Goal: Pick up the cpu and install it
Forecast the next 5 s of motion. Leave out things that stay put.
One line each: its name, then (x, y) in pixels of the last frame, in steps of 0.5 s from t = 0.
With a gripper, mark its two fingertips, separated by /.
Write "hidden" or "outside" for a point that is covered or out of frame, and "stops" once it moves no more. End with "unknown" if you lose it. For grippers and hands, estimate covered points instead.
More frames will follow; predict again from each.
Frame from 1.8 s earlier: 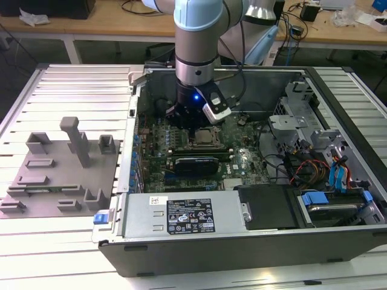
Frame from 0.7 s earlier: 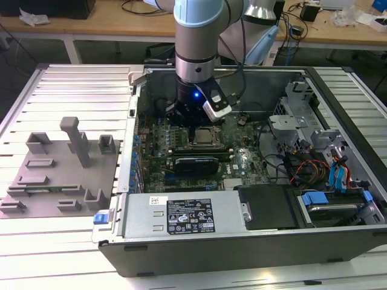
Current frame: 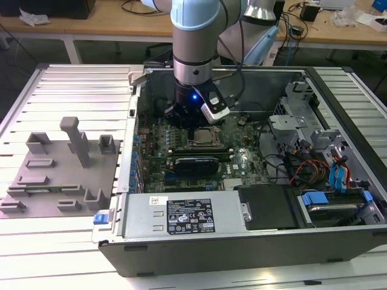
gripper: (191, 138)/(190, 138) (191, 139)/(191, 140) (191, 141)/(191, 141) (191, 140)/(191, 140) (191, 136)/(191, 136) (197, 136)/(197, 136) (203, 136)/(203, 136) (204, 133)/(204, 133) (205, 128)/(204, 128) stops

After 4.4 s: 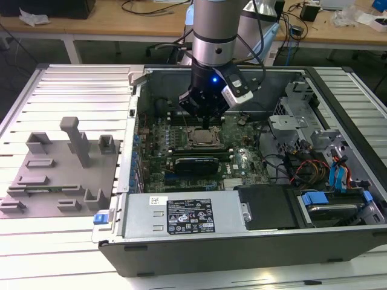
gripper: (205, 128)/(204, 128) (205, 128)/(205, 128) (205, 127)/(204, 127) (205, 124)/(205, 124) (196, 124)/(195, 124) (184, 124)/(184, 124) (181, 123)/(180, 123) (178, 116)/(178, 116) (175, 114)/(175, 114) (178, 111)/(177, 111) (192, 111)/(192, 111)

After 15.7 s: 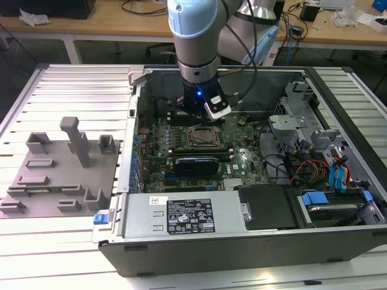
gripper: (204, 122)/(204, 122) (205, 123)/(205, 123) (205, 122)/(205, 122) (205, 125)/(205, 125) (205, 124)/(205, 124) (206, 124)/(206, 124) (207, 129)/(207, 129) (208, 133)/(207, 133) (207, 134)/(207, 134) (203, 135)/(203, 135) (202, 135)/(202, 135)

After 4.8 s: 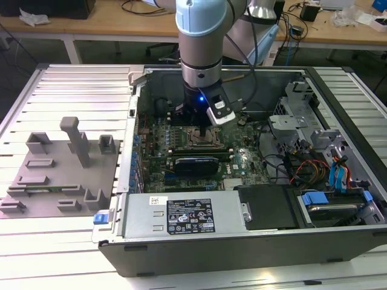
gripper: (203, 134)/(202, 134) (202, 133)/(202, 133) (203, 131)/(203, 131) (206, 131)/(206, 131) (207, 128)/(206, 128) (207, 128)/(206, 128) (207, 128)/(206, 128) (207, 129)/(207, 129) (208, 132)/(208, 132) (209, 135)/(208, 135) (208, 137)/(208, 137)

